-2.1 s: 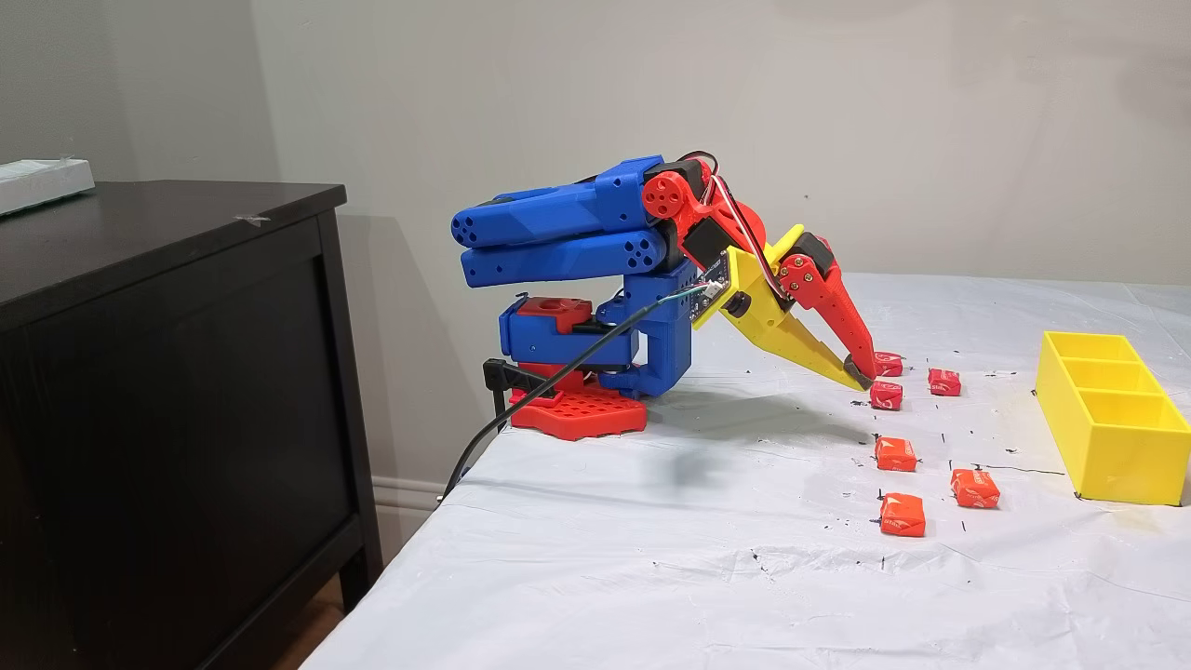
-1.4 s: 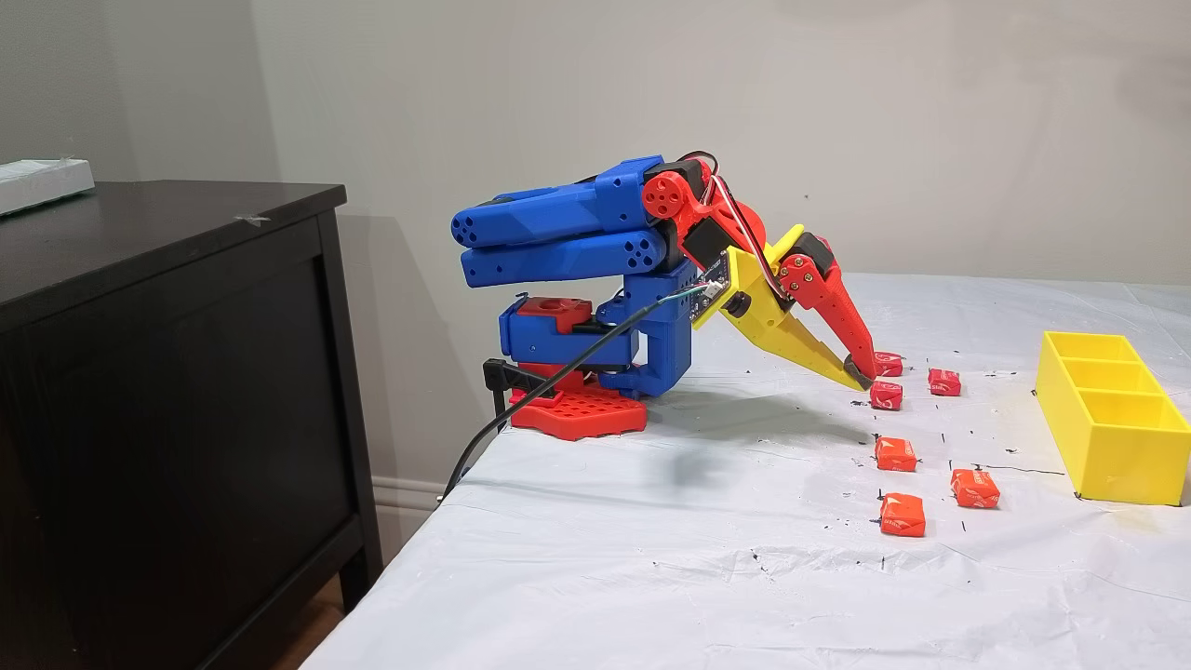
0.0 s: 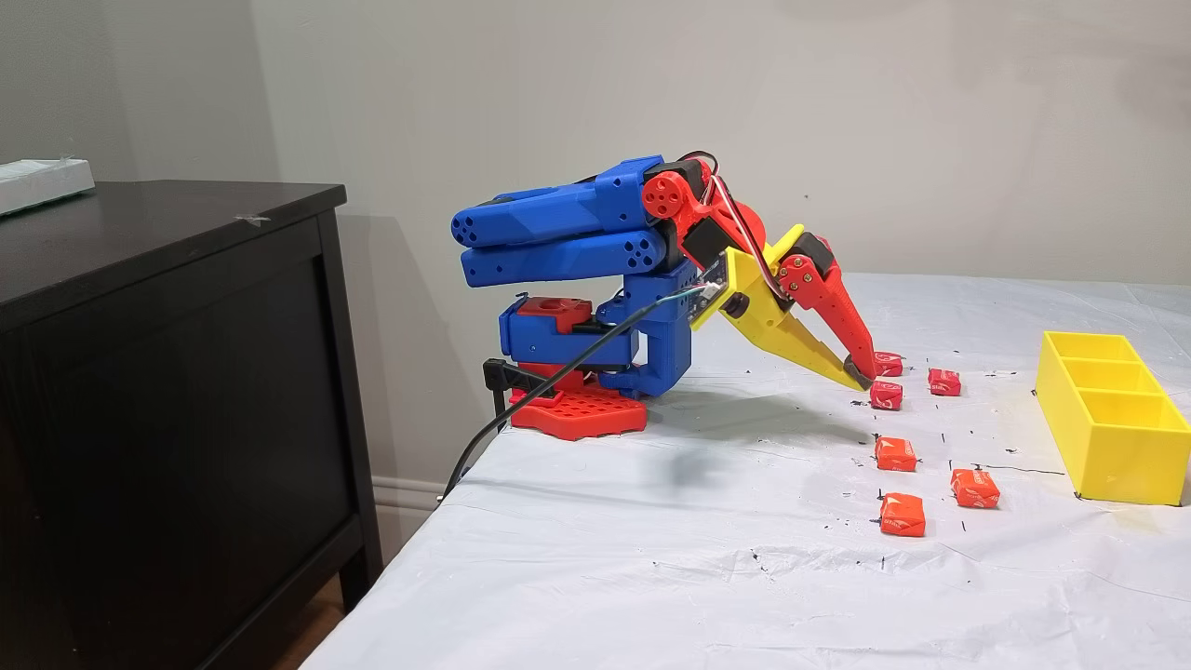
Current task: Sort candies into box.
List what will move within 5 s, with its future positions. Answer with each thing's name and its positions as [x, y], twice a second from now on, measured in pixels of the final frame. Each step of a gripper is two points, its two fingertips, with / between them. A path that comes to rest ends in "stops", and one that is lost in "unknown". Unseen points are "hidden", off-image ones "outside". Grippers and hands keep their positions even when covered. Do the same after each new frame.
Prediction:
yellow and red gripper: [863, 389]/[871, 383] [834, 382]/[843, 378] [829, 290]/[839, 285] [836, 276]/[849, 273] [850, 281]/[867, 277] [852, 309]/[906, 301] [854, 331]/[920, 321] [855, 352]/[934, 340] [854, 372]/[934, 361] [860, 373]/[929, 368] [860, 369]/[893, 365]

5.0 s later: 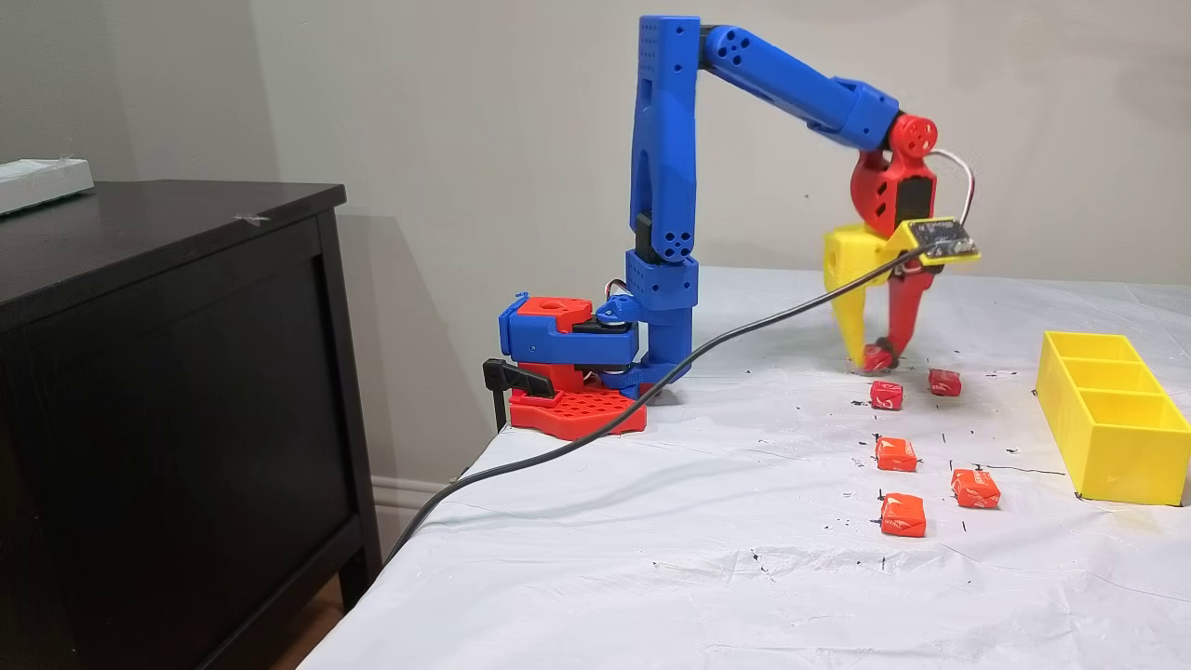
red wrapped candy: [876, 359] [1010, 268] [1079, 268] [1098, 296] [1081, 296] hidden hidden hidden hidden hidden hidden
yellow and red gripper: [860, 369]/[893, 365] [997, 285]/[1031, 271] [1066, 286]/[1104, 267] [1081, 312]/[1122, 302] [1063, 311]/[1105, 305] [1040, 301]/[1074, 297] [1018, 292]/[1042, 289] [996, 283]/[1010, 281] [919, 324]/[932, 322] [917, 348]/[977, 344] [911, 369]/[987, 363]

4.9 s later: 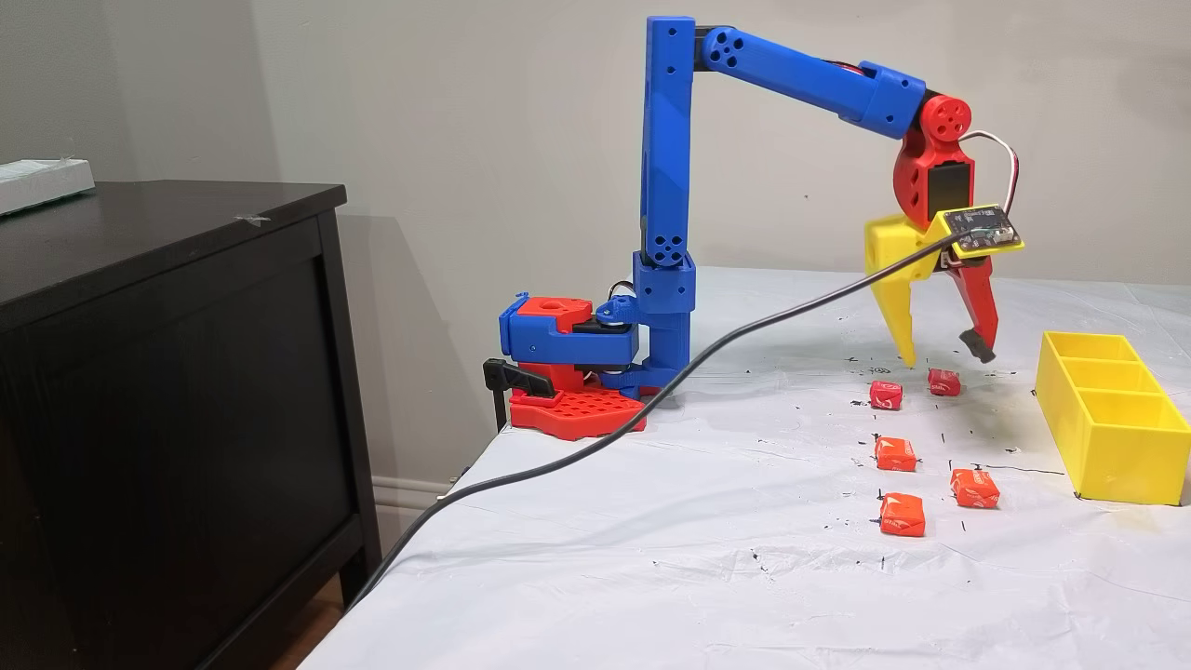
red wrapped candy: [944, 381] [944, 381] [944, 381] [954, 368] [1035, 290] [1115, 318] [1094, 341] hidden hidden hidden hidden
yellow and red gripper: [912, 367]/[988, 359] [906, 380]/[981, 380] [917, 389]/[983, 387] [934, 377]/[975, 370] [1018, 305]/[1057, 290] [1098, 331]/[1141, 316] [1074, 356]/[1118, 346] [1068, 358]/[1150, 342] [1051, 351]/[1130, 335] [1016, 329]/[1033, 326] [891, 361]/[936, 361]

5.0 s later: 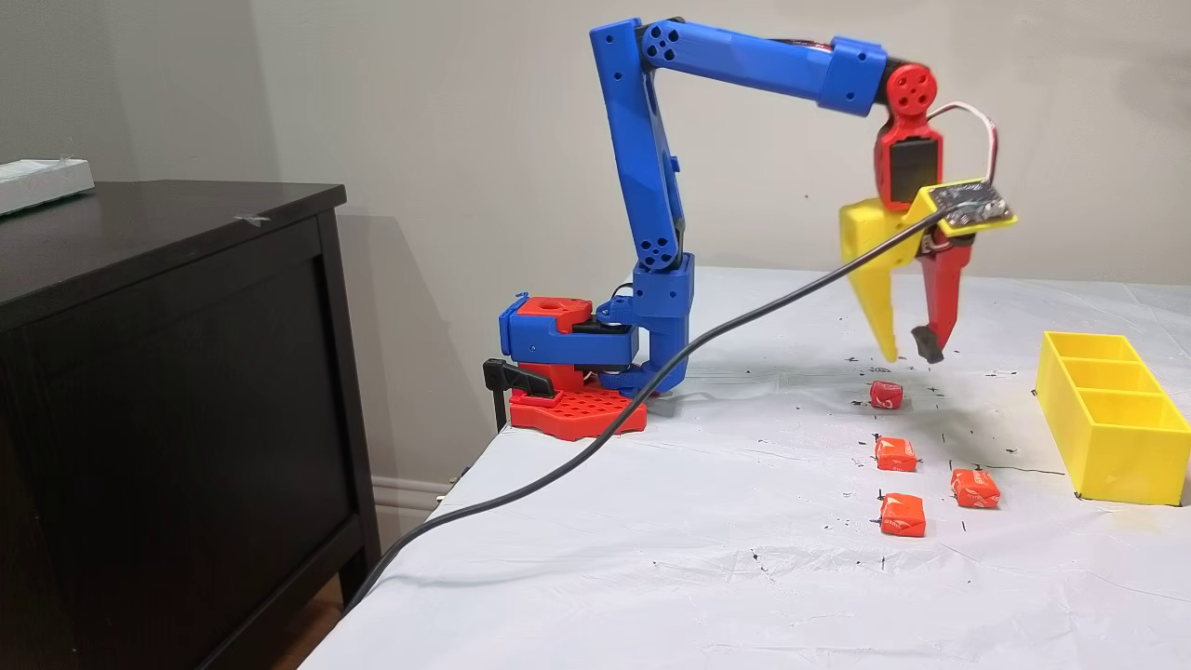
red wrapped candy: [886, 395] [886, 395] [886, 395] [886, 395] [887, 382] [984, 341] [1072, 326] [1104, 347] [1118, 370] [1130, 374] hidden
yellow and red gripper: [891, 361]/[936, 361] [865, 376]/[953, 365] [859, 393]/[942, 386] [863, 406]/[940, 400] [868, 395]/[910, 391] [967, 358]/[1007, 347] [1055, 346]/[1101, 331] [1089, 366]/[1134, 352] [1101, 387]/[1148, 375] [1102, 391]/[1165, 378] [1089, 391]/[1156, 375]

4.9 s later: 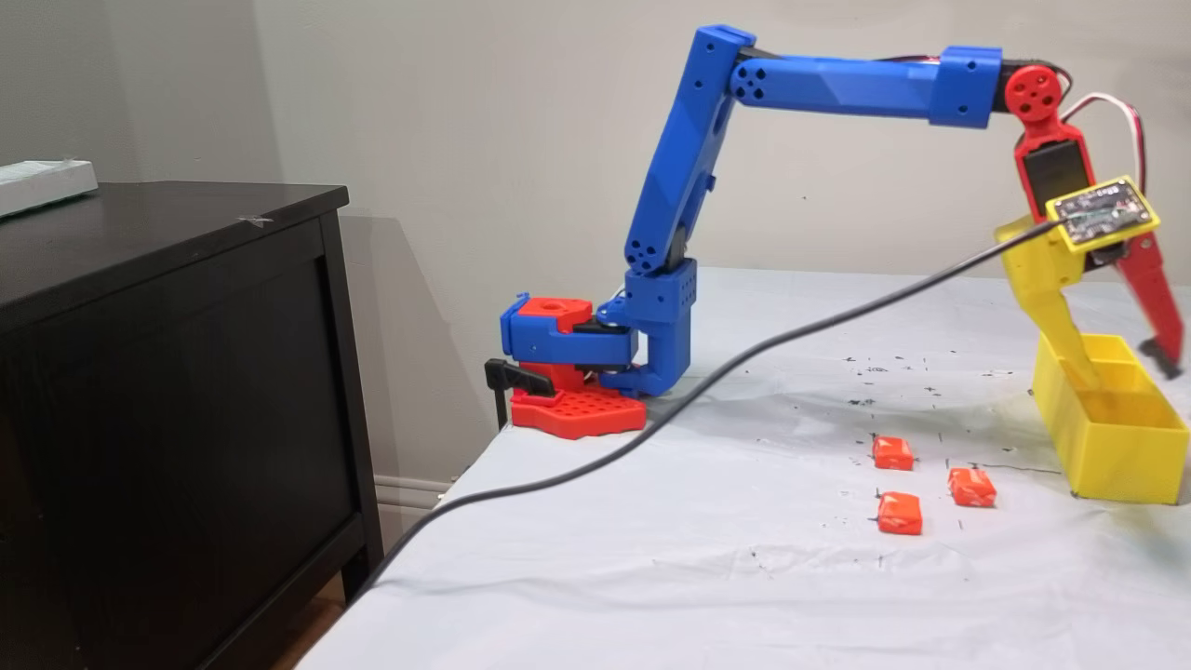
orange wrapped candy: [895, 452] [895, 452] [895, 452] [895, 452] [895, 452] [895, 452] [895, 452] [890, 448] [958, 389] [1025, 329] [1069, 308]
yellow and red gripper: [1098, 393]/[1174, 374] [1026, 383]/[1041, 379] [903, 401]/[920, 400] [883, 417]/[933, 421] [869, 427]/[966, 426] [865, 444]/[962, 445] [864, 461]/[955, 467] [870, 456]/[913, 459] [939, 399]/[981, 395] [1009, 341]/[1050, 330] [1055, 321]/[1095, 307]

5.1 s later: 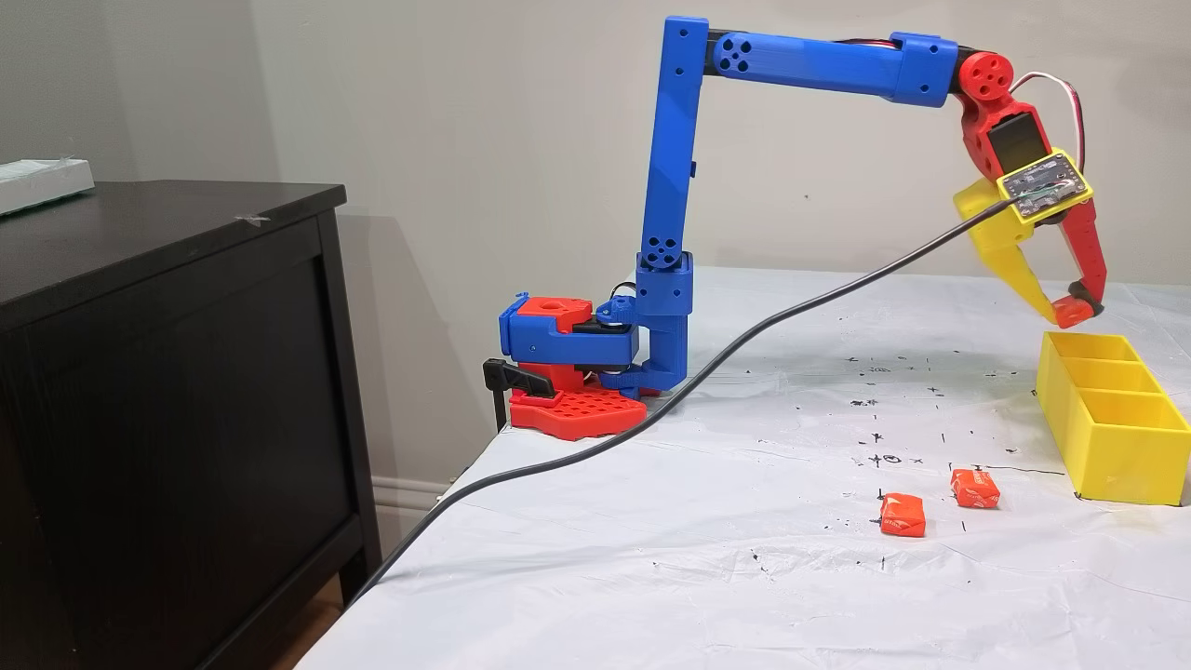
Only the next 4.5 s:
yellow and red gripper: [1057, 324]/[1098, 311] [1064, 317]/[1128, 295] [1042, 321]/[1111, 297] [1005, 323]/[1037, 312] [978, 354]/[1015, 349] [957, 403]/[1029, 401] [936, 448]/[1038, 448] [923, 470]/[1032, 470] [938, 485]/[1044, 483] [947, 497]/[1051, 493]

